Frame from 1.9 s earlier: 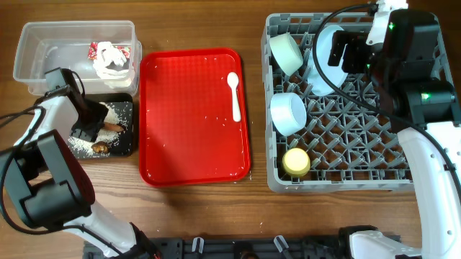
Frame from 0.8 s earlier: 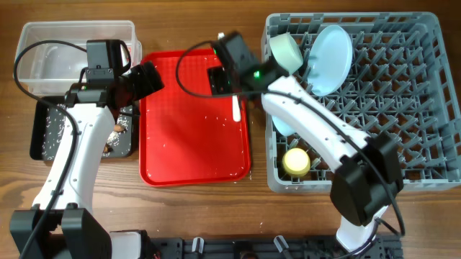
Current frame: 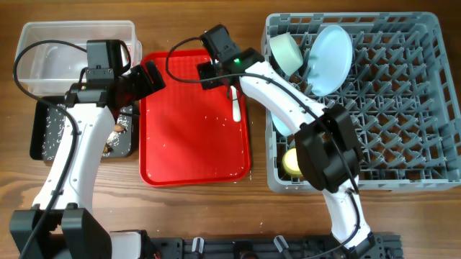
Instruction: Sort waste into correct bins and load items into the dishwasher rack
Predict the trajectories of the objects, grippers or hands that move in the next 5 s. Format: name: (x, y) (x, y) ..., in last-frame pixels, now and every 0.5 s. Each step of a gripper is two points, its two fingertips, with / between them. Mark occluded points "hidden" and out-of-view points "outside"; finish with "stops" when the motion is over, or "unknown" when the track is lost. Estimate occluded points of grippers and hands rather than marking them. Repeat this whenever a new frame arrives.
white plastic spoon: (234, 96) (234, 96) (234, 96) (233, 96) (231, 97) (225, 97) (218, 96) (213, 96) (211, 96) (214, 93) (268, 88)
robot's right gripper: (205, 75)/(229, 68) (219, 85)/(242, 81) (217, 80)/(239, 73) (218, 87)/(237, 82) (222, 89)/(233, 88) (227, 90)/(228, 90) (208, 72)/(226, 68) (208, 80)/(222, 76) (205, 84)/(214, 81) (210, 85)/(211, 84) (228, 54)/(229, 54)

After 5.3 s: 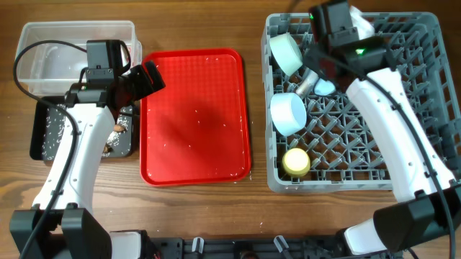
white plastic spoon: (308, 85) (319, 96) (330, 106) (337, 113) stops
robot's left gripper: (128, 91)/(160, 76) (128, 91)/(160, 76) (128, 91)/(160, 76) (128, 91)/(160, 76) (127, 91)/(159, 76) (127, 91)/(159, 76) (116, 104)/(149, 91) (114, 144)/(146, 135) (109, 141)/(143, 134) (109, 141)/(143, 134) unknown
robot's right gripper: (327, 61)/(328, 62) (344, 87)/(351, 103) (314, 80)/(358, 75) (338, 90)/(387, 81) (319, 133)/(359, 126) stops

